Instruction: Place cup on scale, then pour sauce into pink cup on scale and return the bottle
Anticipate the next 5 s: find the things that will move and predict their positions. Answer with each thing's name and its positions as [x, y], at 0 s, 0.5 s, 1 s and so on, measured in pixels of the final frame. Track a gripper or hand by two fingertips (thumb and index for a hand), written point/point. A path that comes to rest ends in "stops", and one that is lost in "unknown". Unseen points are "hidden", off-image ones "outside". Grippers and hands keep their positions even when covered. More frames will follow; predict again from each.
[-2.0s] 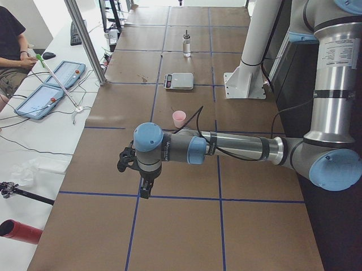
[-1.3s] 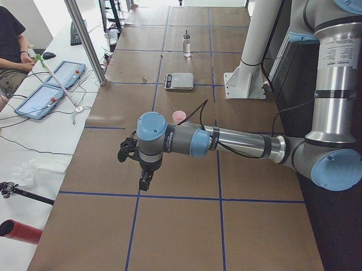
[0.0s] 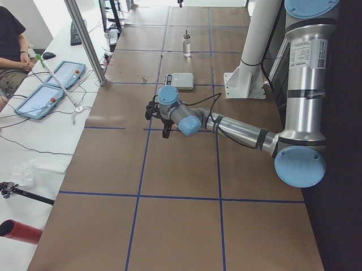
pink cup: hidden hidden hidden [179, 118] [180, 118] [179, 106] [179, 91] [178, 76] stops
robot's left gripper: [166, 137]/[171, 122] [177, 127]/[179, 113] [180, 128]/[180, 114] [182, 129]/[182, 118] [182, 121]/[182, 120] [175, 90]/[175, 90] [179, 73]/[179, 72] [181, 74]/[181, 73] [182, 75]/[182, 75] [183, 76]/[182, 74] [182, 68]/[180, 63]

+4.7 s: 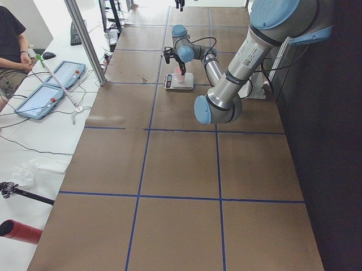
robot's left gripper: [183, 74]/[182, 70] [179, 69]/[177, 63] [174, 74]/[172, 68] [169, 80]/[168, 74] [162, 89]/[163, 82] [151, 106]/[154, 100] [143, 119]/[148, 113] [141, 121]/[147, 115] [141, 120]/[146, 113] [141, 119]/[146, 112] [142, 117]/[147, 110]
robot's right gripper: [182, 12]/[178, 10] [182, 15]/[179, 13] [185, 25]/[182, 24] [197, 34]/[193, 33] [201, 44]/[198, 42] [200, 46]/[197, 41] [197, 45]/[195, 39] [196, 47]/[194, 41] [192, 46]/[191, 41] [190, 47]/[190, 41] [190, 48]/[189, 42]

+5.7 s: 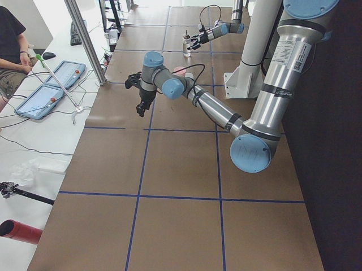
clear glass sauce bottle: [187, 45] [187, 45] [186, 45] [186, 45] [184, 45] [181, 46] [178, 46] [179, 47] [179, 49] [179, 50] [178, 51]
human hand on the right: [30, 61]/[29, 64] [29, 60]/[29, 63] [30, 59]/[30, 63] [30, 58]/[31, 62] [31, 57]/[32, 60] [32, 54]/[34, 58] [32, 53]/[34, 56] [29, 56]/[31, 60] [30, 54]/[33, 58] [31, 51]/[34, 55] [32, 52]/[34, 55]
human hand on the left: [29, 66]/[32, 68] [31, 63]/[35, 64] [32, 61]/[36, 62] [33, 59]/[37, 60] [32, 57]/[37, 59] [32, 54]/[36, 57] [31, 52]/[35, 55] [27, 52]/[31, 56] [28, 52]/[33, 55] stops
robot's left gripper: [142, 116]/[147, 110] [142, 115]/[147, 109] [142, 115]/[148, 108] [141, 114]/[147, 108] [142, 114]/[147, 107] [143, 114]/[149, 107] [145, 116]/[150, 109] [146, 116]/[151, 109] [148, 118]/[153, 110] stops
robot's right gripper: [188, 49]/[187, 42] [185, 48]/[185, 42] [184, 49]/[184, 43] [183, 49]/[183, 44] [181, 46]/[181, 41] [177, 49]/[176, 42] [175, 52]/[174, 44] [176, 53]/[175, 44] [178, 53]/[176, 45] [177, 53]/[175, 45] [175, 55]/[172, 47]

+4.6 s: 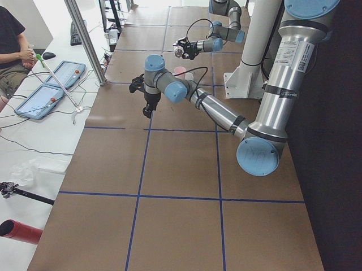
clear glass sauce bottle: [179, 51] [177, 52] [176, 52] [175, 53] [175, 52] [176, 51] [177, 51] [179, 51] [180, 49] [181, 44] [182, 42]
robot's right gripper: [177, 54]/[174, 45] [175, 55]/[172, 47] [173, 55]/[171, 48] [173, 54]/[170, 48] [172, 53]/[170, 47] [172, 50]/[170, 43] [175, 52]/[173, 43] [177, 57]/[176, 49] [177, 52]/[178, 46] [177, 48]/[179, 43] [179, 45]/[180, 40]

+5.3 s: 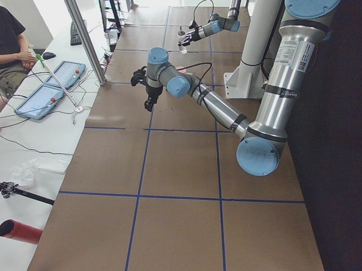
robot's right gripper: [179, 45]/[181, 40] [179, 46]/[181, 41] [179, 46]/[181, 41] [180, 47]/[181, 42] [180, 47]/[181, 42] [181, 48]/[183, 42] [182, 49]/[184, 42] [186, 49]/[187, 42] [191, 49]/[192, 43] [198, 48]/[198, 41] [200, 43]/[200, 37]

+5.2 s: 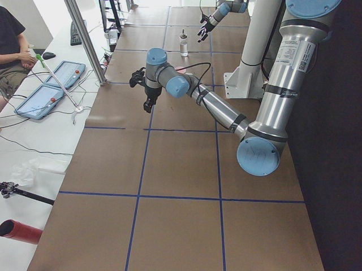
human hand on the left: [30, 53]/[36, 58] [30, 53]/[36, 58] [30, 53]/[36, 58] [30, 53]/[35, 58] [28, 51]/[34, 56] [27, 49]/[32, 55] [27, 47]/[31, 52] [25, 46]/[29, 51] [24, 47]/[28, 51] [26, 47]/[31, 51] [28, 47]/[33, 51]
robot's left gripper: [149, 112]/[154, 104] [148, 116]/[153, 108] [146, 126]/[152, 119] [140, 146]/[149, 136] [135, 172]/[146, 155] [145, 193]/[151, 173] [146, 189]/[153, 171] [155, 191]/[161, 172] [151, 185]/[157, 166] stops
robot's right gripper: [199, 42]/[199, 35] [194, 34]/[193, 28] [189, 24]/[188, 18] [183, 17]/[182, 12] [180, 6]/[179, 1] [186, 3]/outside [188, 7]/[186, 3] [184, 12]/[182, 8] [182, 13]/[180, 9] stops

